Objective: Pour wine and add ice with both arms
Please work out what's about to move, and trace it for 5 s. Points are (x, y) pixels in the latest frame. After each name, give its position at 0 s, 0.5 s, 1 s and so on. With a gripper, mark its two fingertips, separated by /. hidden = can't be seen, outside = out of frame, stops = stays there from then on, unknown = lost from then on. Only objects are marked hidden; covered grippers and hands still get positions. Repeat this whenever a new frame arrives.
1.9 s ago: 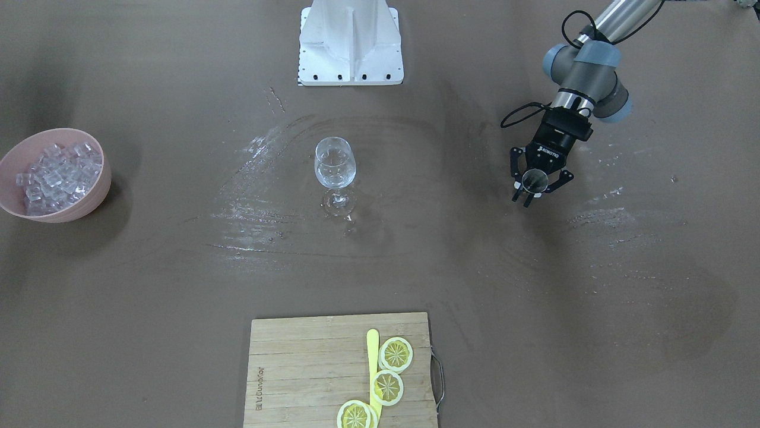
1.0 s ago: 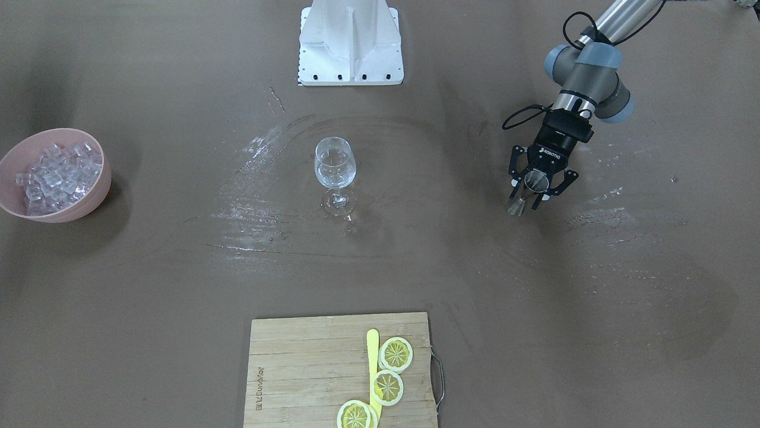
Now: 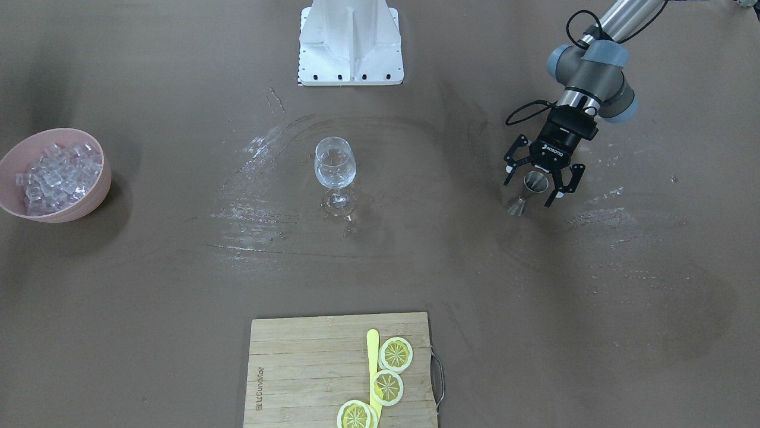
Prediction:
robot's left gripper: (544, 207)/(506, 187) (546, 204)/(507, 183) (559, 206)/(519, 181) (587, 209)/(542, 184) (687, 216)/(635, 195) outside/(721, 188) outside outside stops
robot's right gripper: outside outside outside outside outside outside outside outside (23, 177)/outside (54, 177)/(8, 176) (72, 180)/(33, 179)

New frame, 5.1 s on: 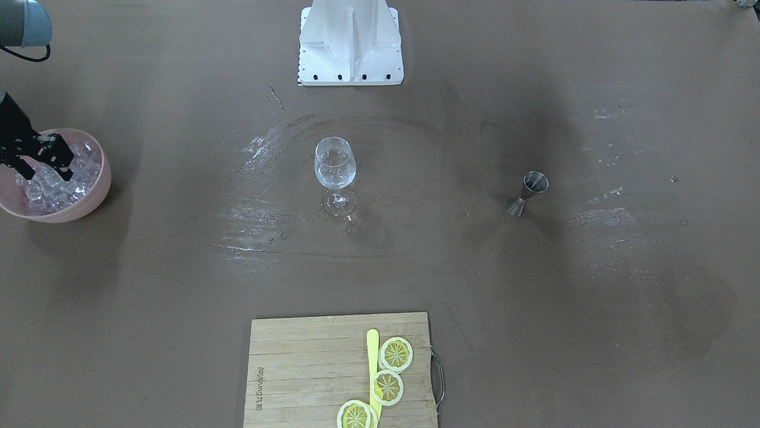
clear ice cube: (49, 178) (49, 178) (49, 178) (49, 178) (55, 176) (92, 173) (148, 169) (206, 165) (277, 149) (321, 141) (332, 143)
robot's right gripper: (72, 180)/(36, 179) (71, 178)/(39, 177) (68, 178)/(41, 176) (65, 178)/(48, 177) (70, 175)/(57, 175) (88, 180)/(75, 181) (135, 184)/(121, 184) (220, 164)/(206, 162) (290, 140)/(276, 137) (344, 148)/(331, 143) (347, 149)/(334, 144)

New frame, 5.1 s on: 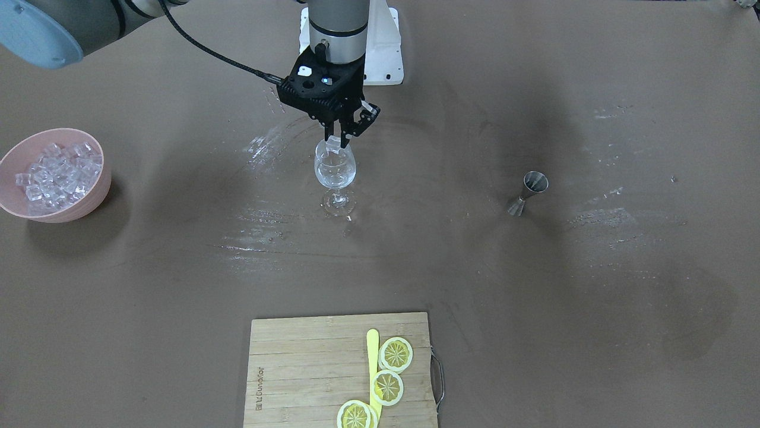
clear ice cube: (334, 144) (333, 138) (334, 152) (335, 168) stops
robot's right gripper: (346, 148)/(333, 143) (345, 143)/(332, 138) (346, 143)/(327, 136) (359, 143)/(311, 128) (312, 151)/(261, 138) (179, 189)/(120, 183) (38, 194)/outside outside outside outside outside

